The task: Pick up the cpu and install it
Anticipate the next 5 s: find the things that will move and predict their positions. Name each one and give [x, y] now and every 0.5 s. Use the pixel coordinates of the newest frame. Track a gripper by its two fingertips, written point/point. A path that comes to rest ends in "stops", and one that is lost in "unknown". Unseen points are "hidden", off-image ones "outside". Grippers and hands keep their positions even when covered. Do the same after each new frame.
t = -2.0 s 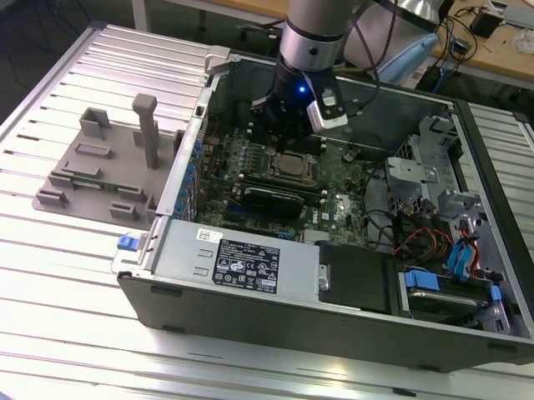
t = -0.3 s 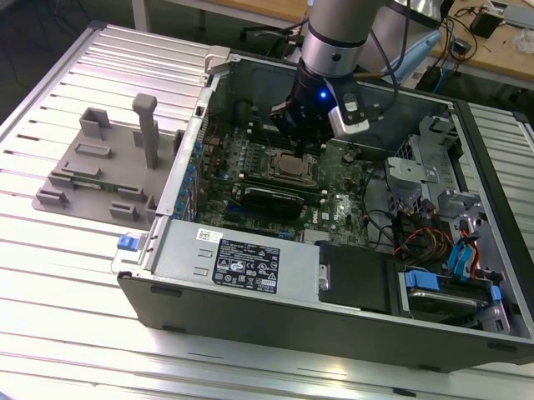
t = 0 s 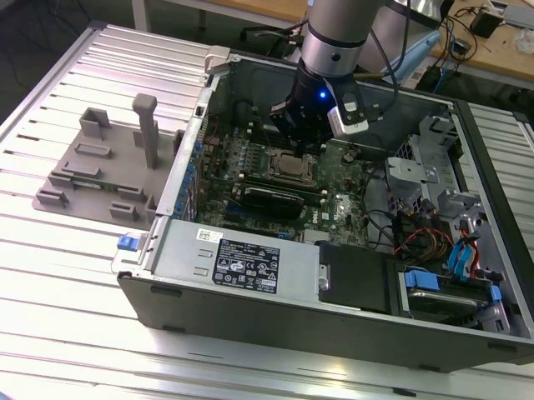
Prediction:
black robot gripper: [296, 157]/[300, 157] [296, 157]/[300, 157] [296, 156]/[300, 157] [296, 156]/[300, 157] [296, 151]/[300, 151] [292, 147]/[296, 147] [283, 144]/[287, 145] [274, 142]/[278, 143] [264, 140]/[269, 141] [261, 141]/[266, 141] [258, 140]/[262, 140]

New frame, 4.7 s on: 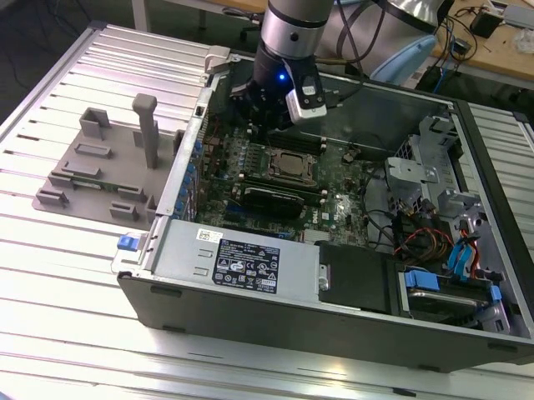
black robot gripper: [260, 141]/[264, 142] [256, 139]/[260, 140] [252, 137]/[256, 138] [251, 135]/[255, 136] [249, 133]/[253, 134] [250, 132]/[255, 133] [255, 132]/[259, 132] [265, 132]/[270, 132] [270, 132]/[274, 133] stops

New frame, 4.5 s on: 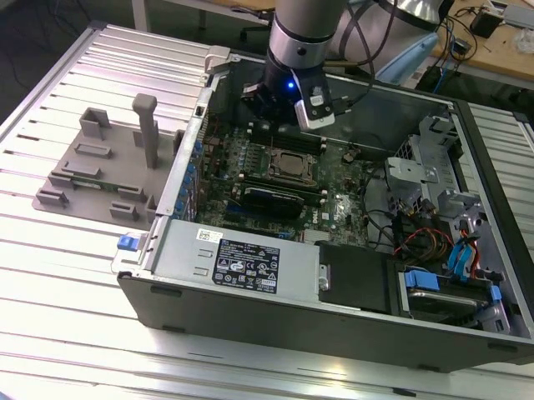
metal CPU socket lever: [273, 135] [273, 135] [273, 135] [273, 135] [275, 135] [286, 142] stops
black robot gripper: [271, 132]/[275, 133] [270, 132]/[274, 133] [269, 131]/[273, 132] [268, 131]/[272, 131] [268, 130]/[273, 131] [276, 132]/[280, 133] [280, 133]/[284, 134] [282, 134]/[286, 135] [284, 136]/[288, 137] [287, 138]/[291, 139] [289, 141]/[294, 142]

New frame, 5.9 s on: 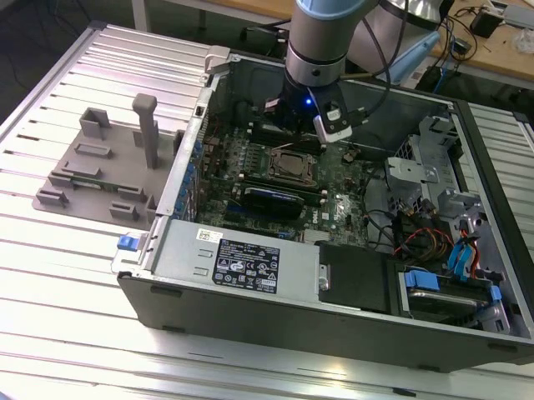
black robot gripper: [295, 140]/[299, 141] [295, 142]/[299, 143] [296, 144]/[300, 145] [296, 145]/[300, 146] [296, 146]/[300, 147] [296, 148]/[300, 148] [296, 149]/[300, 150] stops

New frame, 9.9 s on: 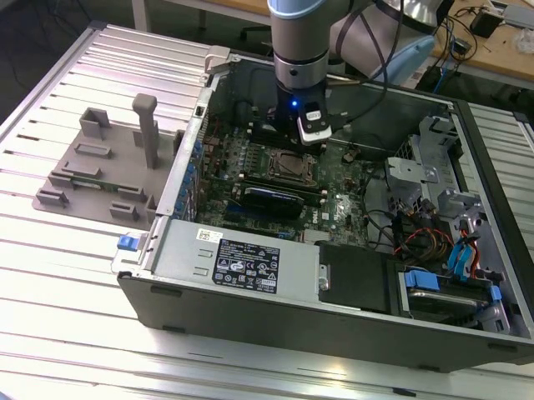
black robot gripper: [297, 154]/[301, 155] [300, 149]/[304, 149] [302, 142]/[307, 143] [303, 137]/[308, 138] [298, 137]/[302, 138] [292, 137]/[296, 138] [287, 138]/[291, 138] [291, 140]/[295, 140] [294, 148]/[298, 149] [296, 156]/[300, 157] [296, 156]/[300, 157]

